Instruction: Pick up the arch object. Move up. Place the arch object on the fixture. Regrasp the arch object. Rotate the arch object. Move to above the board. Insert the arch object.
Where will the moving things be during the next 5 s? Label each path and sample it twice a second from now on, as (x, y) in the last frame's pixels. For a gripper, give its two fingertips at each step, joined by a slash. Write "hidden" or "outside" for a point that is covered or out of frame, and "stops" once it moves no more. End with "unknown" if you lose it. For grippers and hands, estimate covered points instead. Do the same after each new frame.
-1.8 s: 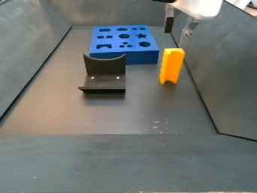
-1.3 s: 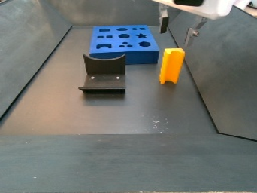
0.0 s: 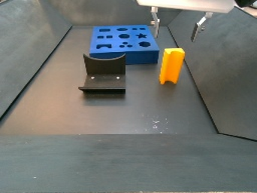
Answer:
orange arch block: (172, 66) (172, 66) (172, 66) (172, 66) (180, 55) (187, 44) (192, 33) (186, 21) (181, 9) (176, 0) hidden
gripper: (158, 37)/(190, 40) (158, 41)/(189, 42) (156, 53)/(186, 54) (155, 62)/(184, 63) (167, 61)/(180, 61) (176, 47)/(191, 47) (186, 28)/(202, 29) (194, 4)/(212, 6) outside outside outside

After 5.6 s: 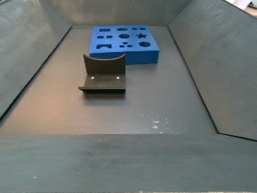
orange arch block: hidden hidden hidden hidden (112, 3) (106, 8) (101, 13) (99, 18) (100, 23) (102, 28) (103, 32)
gripper: outside outside outside outside outside (99, 3)/(112, 4) (95, 10)/(107, 10) (94, 15)/(106, 16) (95, 22)/(107, 22) (96, 27)/(108, 26) (96, 28)/(107, 28)

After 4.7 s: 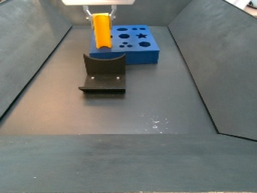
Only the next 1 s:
orange arch block: (102, 31) (104, 34) (105, 37)
gripper: (96, 28)/(108, 28) (96, 28)/(107, 28) (100, 35)/(111, 35)

